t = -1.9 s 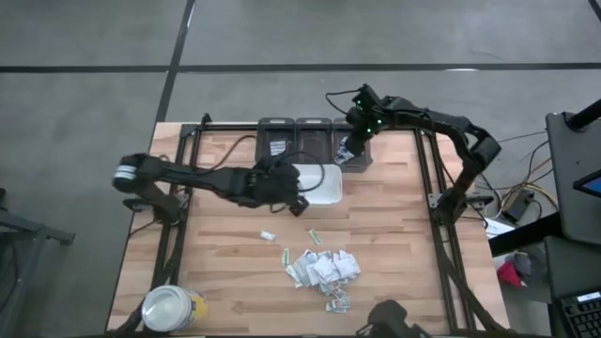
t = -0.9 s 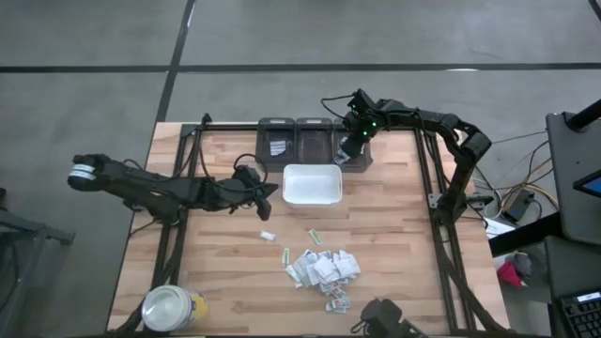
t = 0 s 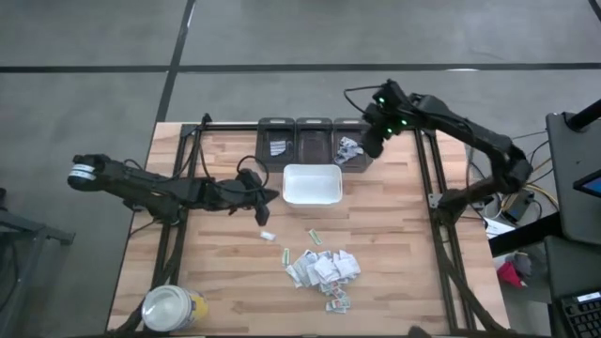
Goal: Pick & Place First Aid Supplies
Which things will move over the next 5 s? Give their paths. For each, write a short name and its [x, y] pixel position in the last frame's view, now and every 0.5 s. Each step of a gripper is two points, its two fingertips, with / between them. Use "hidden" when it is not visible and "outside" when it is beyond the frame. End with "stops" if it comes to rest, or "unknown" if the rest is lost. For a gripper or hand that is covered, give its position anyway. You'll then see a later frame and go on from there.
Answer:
robot's left gripper: [279, 193]/[279, 193] [280, 204]/[280, 204] [278, 205]/[278, 205] [275, 206]/[275, 207] [272, 207]/[272, 207] [268, 207]/[268, 207] [256, 198]/[256, 198] stops
robot's right gripper: [362, 142]/[364, 138] [376, 175]/[378, 170] [371, 220]/[369, 214] [364, 246]/[362, 241] [347, 249]/[345, 243] [324, 245]/[323, 240] [315, 244]/[315, 239] [314, 246]/[316, 241] [315, 246]/[317, 241] [315, 244]/[318, 240] [321, 243]/[323, 241]

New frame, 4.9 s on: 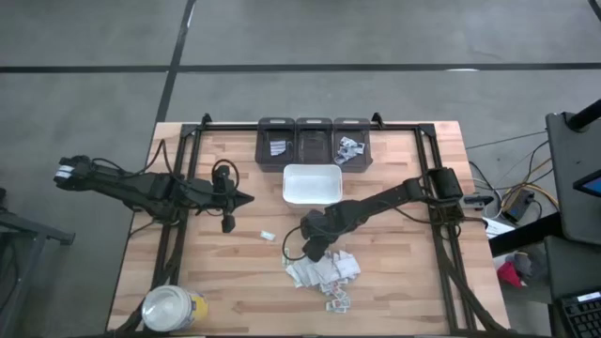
green bandage packet: hidden hidden hidden [317, 207] [315, 159] [318, 130] [316, 134] [312, 141] [311, 148] stops
robot's left gripper: [254, 199]/[254, 199] [254, 199]/[254, 199] [254, 199]/[254, 199] [254, 198]/[254, 198] [258, 197]/[258, 197] [259, 180]/[259, 180] [258, 172]/[258, 172] [261, 175]/[261, 175] [262, 176]/[262, 176] stops
robot's right gripper: [319, 244]/[321, 240] [329, 243]/[329, 243] [339, 240]/[339, 240] [325, 223]/[325, 223] [316, 163]/[316, 163] [321, 135]/[321, 134] [319, 141]/[319, 141] [316, 145]/[316, 145] [314, 147]/[314, 145] [311, 142]/[311, 137] [314, 140]/[314, 135]

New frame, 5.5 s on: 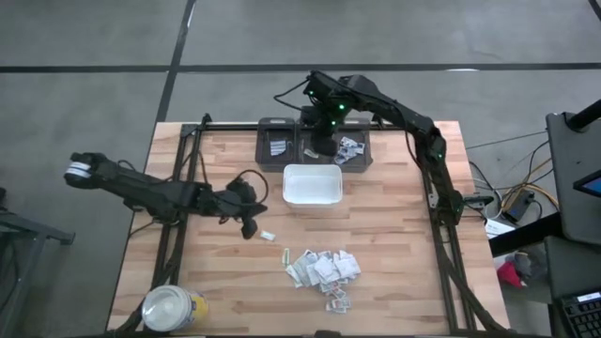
robot's left gripper: [267, 209]/[267, 209] [267, 216]/[267, 216] [267, 216]/[267, 216] [267, 219]/[267, 219] [267, 220]/[267, 220] [266, 219]/[266, 222] [265, 228]/[264, 232] [266, 235]/[265, 239] stops
robot's right gripper: [312, 147]/[312, 143] [324, 151]/[323, 148] [340, 175]/[340, 172] [364, 188]/[364, 185] [383, 191]/[383, 188] [377, 191]/[377, 188] [373, 198]/[373, 195] [373, 204]/[372, 201] stops

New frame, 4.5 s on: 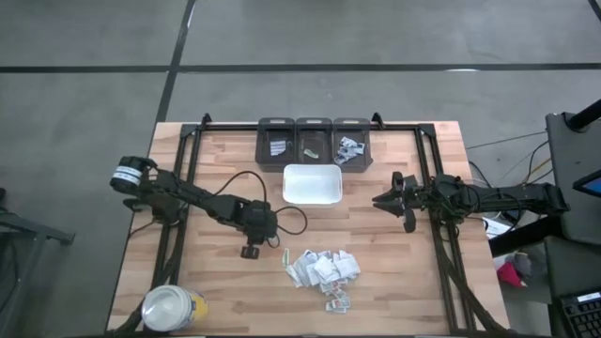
white bandage packet: [268, 236] [270, 238] [278, 224] [290, 189] hidden hidden hidden hidden hidden hidden [315, 158]
robot's left gripper: [267, 237]/[266, 241] [268, 239]/[268, 239] [277, 227]/[277, 227] [302, 177]/[302, 177] [316, 140]/[316, 140] [314, 144]/[314, 144] [314, 150]/[314, 150] [310, 148]/[312, 153] [291, 162]/[293, 168] [284, 210]/[287, 216] [283, 238]/[287, 243]

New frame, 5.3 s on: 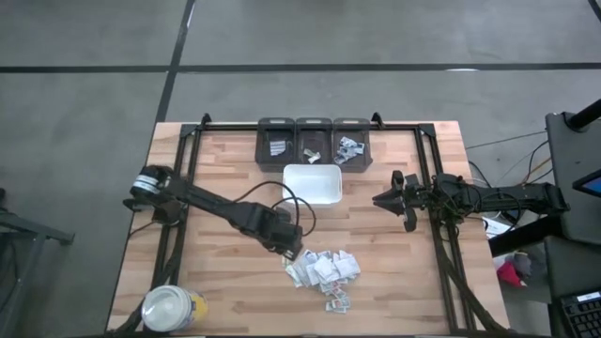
robot's left gripper: [279, 242]/[284, 245] [283, 246]/[289, 248] [282, 250]/[288, 251] [281, 255]/[286, 256] [277, 256]/[281, 257] [280, 253]/[280, 253] [297, 239]/[297, 239] [313, 175]/[313, 175] [311, 132]/[311, 132] [316, 126]/[316, 126] [318, 139]/[318, 139]

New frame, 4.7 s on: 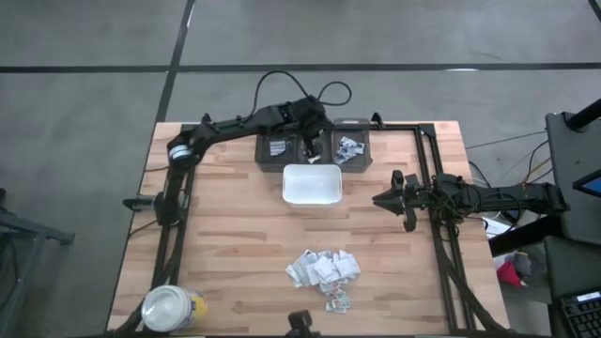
robot's left gripper: [317, 130]/[317, 130] [317, 145]/[317, 145] [316, 146]/[316, 146] [317, 141]/[318, 145] [312, 133]/[314, 138] [299, 165]/[303, 170] [302, 219]/[306, 223] [290, 252]/[296, 254] [288, 269]/[293, 271] [284, 269]/[289, 272] [282, 269]/[287, 271]

